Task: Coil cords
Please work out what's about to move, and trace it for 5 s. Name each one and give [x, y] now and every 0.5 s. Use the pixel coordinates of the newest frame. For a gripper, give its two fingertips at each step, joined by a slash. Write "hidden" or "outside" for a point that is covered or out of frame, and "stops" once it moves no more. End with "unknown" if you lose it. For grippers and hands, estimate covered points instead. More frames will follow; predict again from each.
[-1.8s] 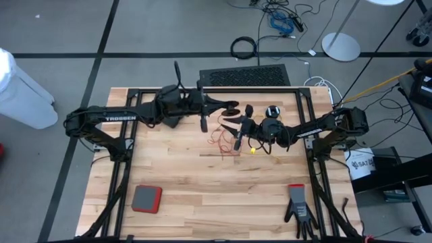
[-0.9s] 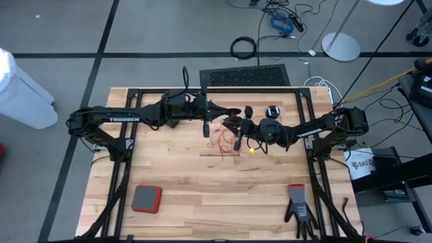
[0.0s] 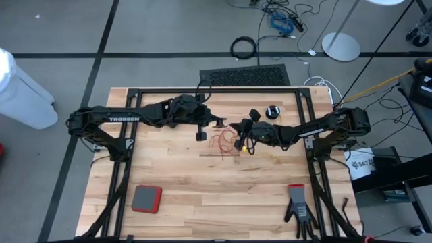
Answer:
black spool of red wire: [220, 123] [218, 123] [224, 117] [230, 112] [232, 108] [234, 103] [235, 101] [237, 103] [238, 104] [239, 105] [240, 114]
robot's left gripper: [218, 118]/[218, 118] [214, 119]/[214, 119] [225, 116]/[225, 116] [231, 109]/[231, 109] [229, 106]/[229, 106] [231, 97]/[231, 97] [232, 99]/[232, 99] [233, 99]/[233, 99] [235, 101]/[235, 101] [235, 103]/[235, 103] [237, 110]/[237, 110]
robot's right gripper: [231, 124]/[231, 124] [231, 122]/[231, 122] [230, 120]/[230, 120] [230, 117]/[230, 117] [231, 116]/[231, 116] [229, 116]/[229, 116] [230, 118]/[231, 117] [235, 118]/[237, 114] [232, 122]/[234, 118] [229, 118]/[231, 115] [235, 115]/[235, 115]

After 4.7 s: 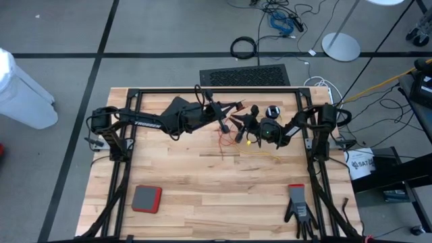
black spool of red wire: [239, 105] [240, 120] [231, 122] [226, 117] [225, 115] [222, 112] [225, 97] [228, 94] [234, 98] [233, 104] [229, 107]
robot's left gripper: [236, 103]/[236, 103] [238, 117]/[238, 117] [230, 119]/[230, 119] [226, 112]/[226, 112] [223, 112]/[223, 112] [221, 108]/[221, 108] [222, 94]/[222, 94] [225, 91]/[225, 91] [231, 95]/[231, 95] [229, 100]/[229, 100] [224, 107]/[224, 107]
robot's right gripper: [230, 117]/[231, 116] [241, 113]/[241, 113] [243, 114]/[243, 114] [233, 114]/[233, 114] [234, 115]/[234, 115] [232, 114]/[232, 114] [225, 113]/[225, 113] [222, 113]/[222, 113] [224, 112]/[224, 112] [234, 110]/[234, 110] [238, 110]/[238, 110]

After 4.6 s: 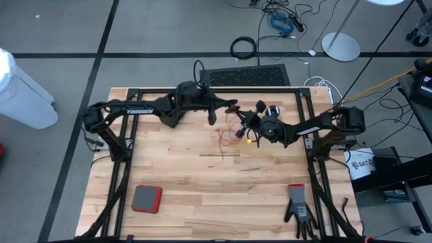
black spool of red wire: [232, 106] [228, 107] [225, 108] [223, 109] [223, 110] [222, 114] [216, 121] [210, 126] stops
red wire: [228, 134] [228, 135] [228, 135] [228, 135] [228, 136] [228, 136] [228, 137] [228, 139] [235, 145] [246, 151] [251, 157]
robot's left gripper: [228, 103]/[228, 103] [224, 107]/[224, 107] [220, 105]/[220, 105] [222, 106]/[222, 106] [222, 107]/[222, 107] [222, 110]/[222, 110] [216, 117]/[216, 117] [209, 121]/[209, 121] [206, 122]/[206, 122] stops
robot's right gripper: [236, 110]/[236, 110] [238, 109]/[238, 109] [235, 108]/[235, 108] [233, 114]/[235, 112] [229, 117]/[231, 114] [228, 114]/[230, 111] [227, 119]/[227, 119] [230, 128]/[230, 128] [253, 144]/[253, 144] [270, 158]/[270, 158] [279, 172]/[279, 172]

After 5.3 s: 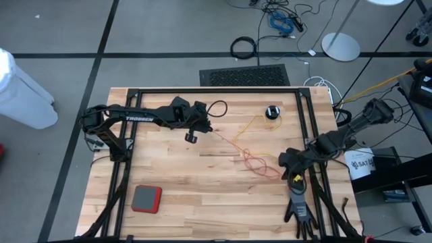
red wire: [255, 161] [256, 162] [256, 163] [257, 164] [258, 164] [260, 166] stops
robot's right gripper: [284, 179]/[284, 179] [290, 184]/[290, 184] [290, 177]/[290, 177] [277, 173]/[277, 168] [256, 159]/[257, 154] [237, 145]/[239, 140] [231, 142]/[232, 137] [230, 138]/[230, 136] [219, 147]/[219, 147] [218, 155]/[218, 155] [225, 158]/[225, 158]

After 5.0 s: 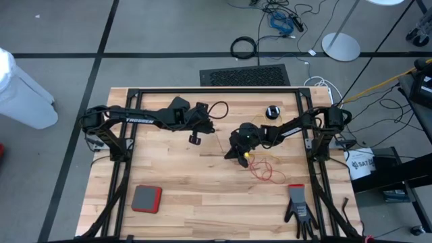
black spool of red wire: [210, 129] [219, 117] [225, 117] [232, 116] [237, 114] [241, 111] [243, 109] [237, 114] [229, 119] [232, 114] [235, 109]
robot's left gripper: [209, 122]/[209, 122] [218, 114]/[218, 114] [229, 112]/[229, 112] [234, 111]/[234, 111] [237, 109]/[237, 109] [238, 107]/[238, 107] [240, 106]/[240, 106] [232, 111]/[232, 111] [227, 116]/[227, 116] [233, 114]/[233, 114] [234, 107]/[234, 107]
robot's right gripper: [225, 158]/[225, 158] [222, 138]/[222, 138] [223, 132]/[223, 132] [222, 135]/[222, 135] [232, 143]/[232, 143] [230, 140]/[230, 140] [232, 131]/[232, 131] [240, 128]/[240, 128] [241, 126]/[241, 126] [238, 124]/[238, 124] [234, 122]/[235, 122]

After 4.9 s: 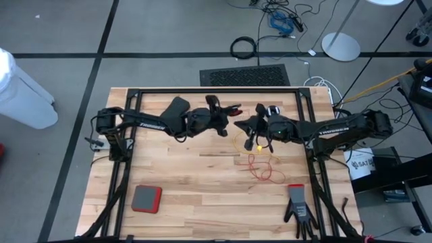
black spool of red wire: [235, 110] [237, 107] [238, 108] [239, 109] [237, 112] [233, 115] [229, 119] [229, 115] [233, 108] [237, 104] [240, 106]
robot's left gripper: [233, 108]/[233, 108] [234, 104]/[234, 104] [235, 105]/[235, 105] [236, 107]/[236, 107] [237, 108]/[237, 108] [238, 116]/[238, 116] [227, 120]/[227, 120] [226, 111]/[226, 111] [231, 103]/[231, 103] [233, 100]/[233, 100] [235, 101]/[235, 101]
robot's right gripper: [235, 122]/[235, 122] [236, 127]/[237, 126] [243, 130]/[244, 127] [238, 128]/[240, 124] [236, 123]/[237, 121] [240, 117]/[240, 117] [240, 118]/[240, 118] [234, 119]/[234, 119] [227, 116]/[227, 116] [229, 114]/[229, 114] [231, 116]/[231, 116]

